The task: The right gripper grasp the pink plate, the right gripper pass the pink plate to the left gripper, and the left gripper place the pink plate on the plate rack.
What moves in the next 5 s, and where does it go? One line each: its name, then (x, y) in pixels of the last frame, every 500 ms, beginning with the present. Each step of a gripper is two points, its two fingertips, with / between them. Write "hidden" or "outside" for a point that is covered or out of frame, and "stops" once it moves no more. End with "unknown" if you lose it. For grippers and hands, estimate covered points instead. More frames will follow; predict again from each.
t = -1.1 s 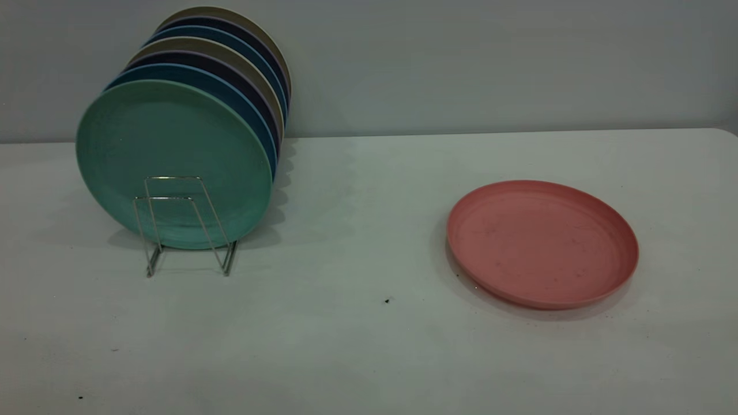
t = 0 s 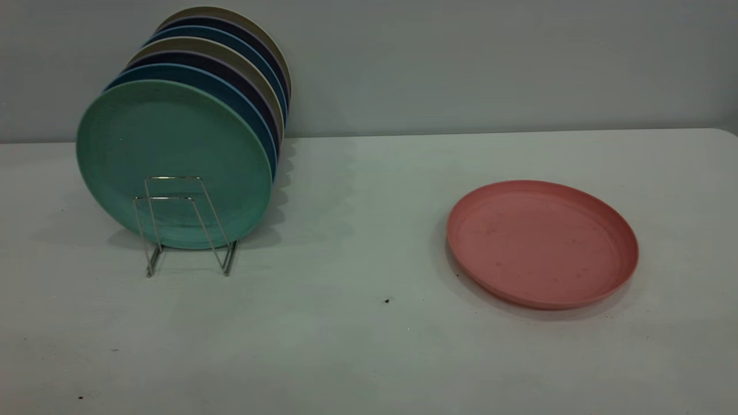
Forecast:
pink plate: (542, 243) (542, 243) (542, 243) (542, 243) (542, 243) (542, 243) (532, 243) (481, 231) (452, 189) (425, 177) (392, 175)
robot's left gripper: outside outside outside outside/(50, 52) (245, 106)/(286, 103) (332, 166)/(373, 169) (332, 163)/(374, 166) (332, 167)/(373, 170) (339, 146)/(383, 142) (361, 144)/(377, 142) (366, 142)/(373, 142)
robot's right gripper: outside outside outside (633, 193)/(683, 198) (638, 184)/(674, 202) (633, 234)/(664, 252) (588, 246)/(611, 260) (553, 224)/(554, 224) (526, 183)/(527, 184) (495, 173)/(496, 173) (483, 138)/(490, 148)

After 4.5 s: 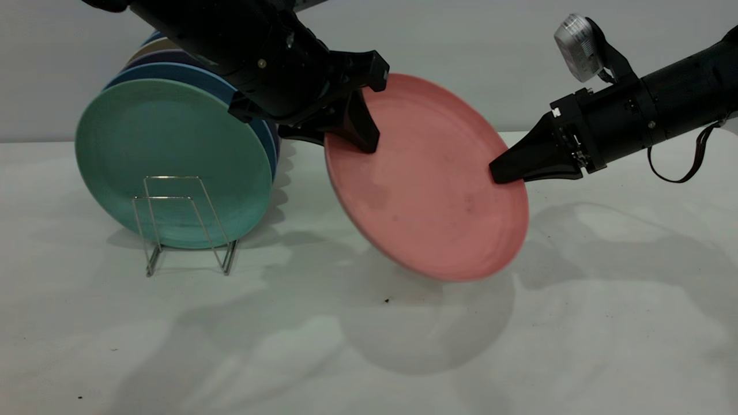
pink plate: (427, 178) (393, 175) (339, 163) (254, 137) (168, 112) (121, 108) (144, 140) (151, 157) (158, 171) (164, 184) (164, 184)
robot's left gripper: (360, 144)/(378, 141) (366, 142)/(373, 141) (263, 72)/(267, 75) outside/(133, 3) outside/(105, 5) (123, 35)/(121, 43) (145, 72)/(144, 79) (154, 75)/(151, 100) outside/(128, 15) outside outside
robot's right gripper: (496, 173)/(496, 173) (483, 142)/(490, 152) outside outside outside outside outside outside outside outside outside

